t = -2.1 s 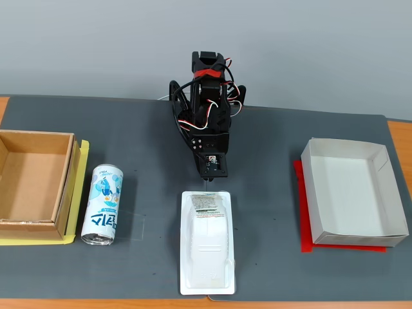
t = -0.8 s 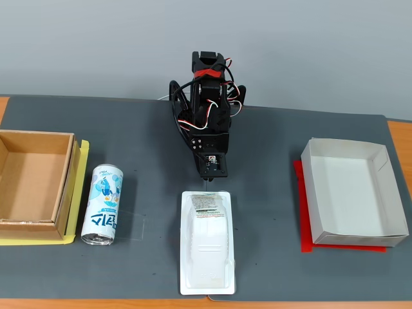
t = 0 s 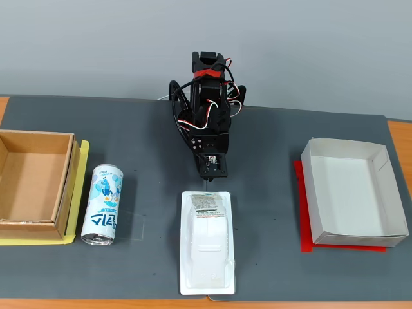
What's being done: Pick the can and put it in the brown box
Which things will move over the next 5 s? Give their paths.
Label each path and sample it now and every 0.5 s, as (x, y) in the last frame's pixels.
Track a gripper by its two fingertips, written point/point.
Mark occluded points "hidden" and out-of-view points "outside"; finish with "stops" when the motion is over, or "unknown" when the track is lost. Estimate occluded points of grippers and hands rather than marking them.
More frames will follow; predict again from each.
gripper: (209, 182)/(208, 182) (211, 171)/(211, 171) (175, 169)/(175, 169) (126, 175)/(126, 175) (115, 184)/(85, 178) (116, 193)/(77, 184) (120, 199)/(82, 191) (118, 208)/(82, 200) (120, 212)/(84, 205) (118, 216)/(92, 211) (115, 215)/(101, 212)

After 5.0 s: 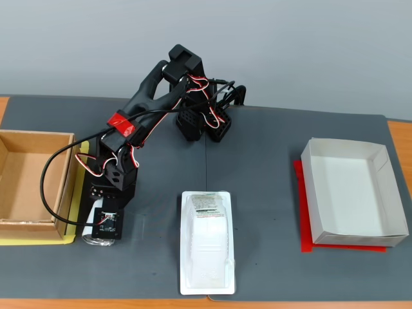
white and blue drink can: (103, 205) (92, 193) (46, 145) (18, 156) (9, 170) (6, 182) (7, 185) (9, 185) stops
gripper: (115, 215)/(101, 212) (102, 204)/(85, 200) (53, 157)/(36, 149) (17, 175)/outside (19, 176)/(3, 168) (19, 175)/outside (29, 175)/(14, 169) (76, 163)/(76, 163) (149, 159)/(148, 159) (206, 172)/(206, 172) (212, 195)/(211, 195)

